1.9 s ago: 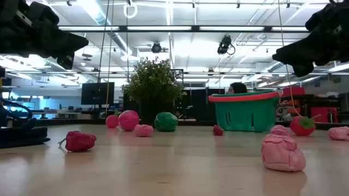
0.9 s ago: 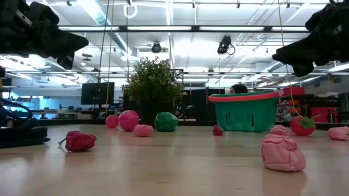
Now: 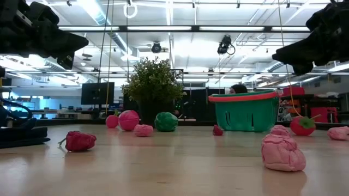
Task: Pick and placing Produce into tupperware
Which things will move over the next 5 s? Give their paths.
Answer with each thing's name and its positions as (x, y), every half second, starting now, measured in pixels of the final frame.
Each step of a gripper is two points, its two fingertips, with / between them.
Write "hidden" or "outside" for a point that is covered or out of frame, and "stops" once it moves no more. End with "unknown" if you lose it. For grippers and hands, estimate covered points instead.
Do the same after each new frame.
robot's left gripper: (88, 43)/(87, 42) (88, 42)/(87, 40) (95, 41)/(94, 37) (89, 16)/(88, 7) (94, 14)/(96, 6) (100, 42)/(105, 38) (97, 64)/(103, 62) (97, 83)/(103, 82) (106, 102)/(112, 102) (109, 114)/(115, 115) (107, 113)/(113, 115)
robot's right gripper: (277, 54)/(273, 58) (275, 47)/(272, 51) (272, 29)/(270, 34) (272, 4)/(271, 9) (245, 10)/(247, 13) (240, 21)/(243, 24) (242, 26)/(245, 29) (242, 34)/(245, 37) stops

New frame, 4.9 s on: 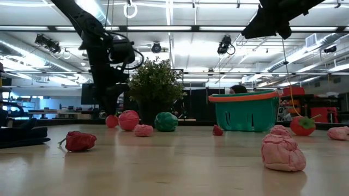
pink toy pomegranate: (129, 120) (129, 120) (129, 120) (129, 120) (129, 120) (129, 120) (129, 120) (129, 120) (131, 120) (133, 121) (136, 121)
small red toy strawberry: (112, 121) hidden hidden hidden hidden hidden hidden hidden hidden hidden (131, 121)
robot's left gripper: (109, 113)/(114, 115) (96, 116)/(101, 118) (103, 115)/(106, 117) (118, 113)/(120, 115) (120, 114)/(120, 115) (111, 116)/(100, 119) (122, 109)/(106, 117) (135, 109)/(120, 117) (137, 121)/(122, 130) (138, 121)/(121, 131) (145, 116)/(127, 127)

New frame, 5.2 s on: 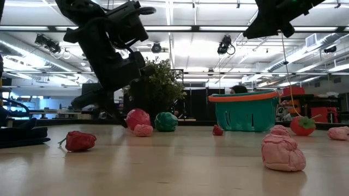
pink toy pomegranate: (138, 120) (143, 121) (150, 121) (153, 122) (156, 122) (157, 122) (156, 121) (155, 121) (173, 96) (196, 57) (208, 26)
robot's left gripper: (146, 116)/(128, 127) (149, 113)/(131, 126) (156, 108)/(138, 122) (157, 107)/(140, 121) (160, 108)/(144, 120) (164, 111)/(150, 122) (164, 117)/(151, 128) (163, 118)/(152, 127) (172, 103)/(162, 112) (203, 50)/(205, 55) (211, 25)/(216, 21)

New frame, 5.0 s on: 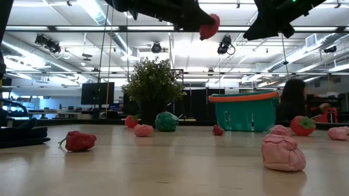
pink toy pomegranate: (208, 26) (208, 26) (228, 45) (237, 69) (245, 94) (245, 96) (245, 96) (245, 94) (239, 105) (231, 120) (227, 120)
robot's left gripper: (211, 25)/(216, 21) (210, 24)/(217, 20) (231, 43)/(237, 39) (242, 65)/(248, 64) (245, 93)/(251, 94) (245, 94)/(249, 96) (241, 101)/(244, 104) (247, 86)/(249, 88) (243, 90)/(245, 92) (245, 87)/(248, 88) (222, 75)/(222, 73)
robot's right gripper: (244, 37)/(247, 39) (245, 36)/(249, 38) (249, 31)/(253, 33) (251, 36)/(254, 38) (255, 46)/(259, 48) stops

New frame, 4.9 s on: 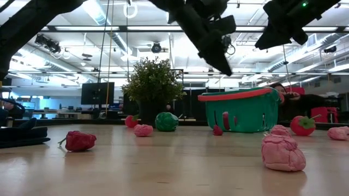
red toy tomato with green stem: (303, 126) (303, 126) (303, 126) (303, 126) (303, 126) (303, 126) (303, 126) (303, 126) (302, 126) (278, 88) (252, 60)
robot's left gripper: (230, 75)/(232, 74) (196, 46)/(195, 41) (159, 13)/(159, 6) (156, 8)/(156, 0) (157, 8)/(157, 0) (156, 7)/(156, 1) (156, 7)/(156, 1) (156, 7)/(156, 1) (156, 7)/(156, 1) (156, 7)/(156, 1) (159, 6)/(159, 0)
robot's right gripper: (255, 46)/(259, 48) (257, 42)/(258, 48) (295, 36)/(293, 48) (327, 76)/(323, 82) (332, 92)/(328, 94) (327, 116)/(321, 113) (316, 113)/(312, 110) (318, 120)/(314, 116) (311, 117)/(310, 115) (291, 92)/(291, 92) (257, 36)/(257, 36)

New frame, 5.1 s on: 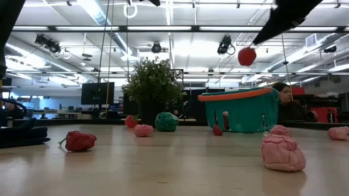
red toy tomato with green stem: (246, 56) (244, 93) (245, 114) (244, 121) stops
robot's left gripper: (159, 6)/(159, 1) (160, 6)/(160, 0) (160, 6)/(160, 0) (160, 6)/(159, 0) (156, 12)/(156, 7) (132, 52)/(131, 46) (115, 103)/(112, 110) (119, 113)/(121, 121) (127, 117)/(130, 124) (133, 116)/(136, 123) (132, 122)/(132, 123)
robot's right gripper: (254, 44)/(254, 44) (248, 81)/(248, 81) (249, 105)/(249, 105) (242, 106)/(243, 106) (238, 104)/(241, 104) stops

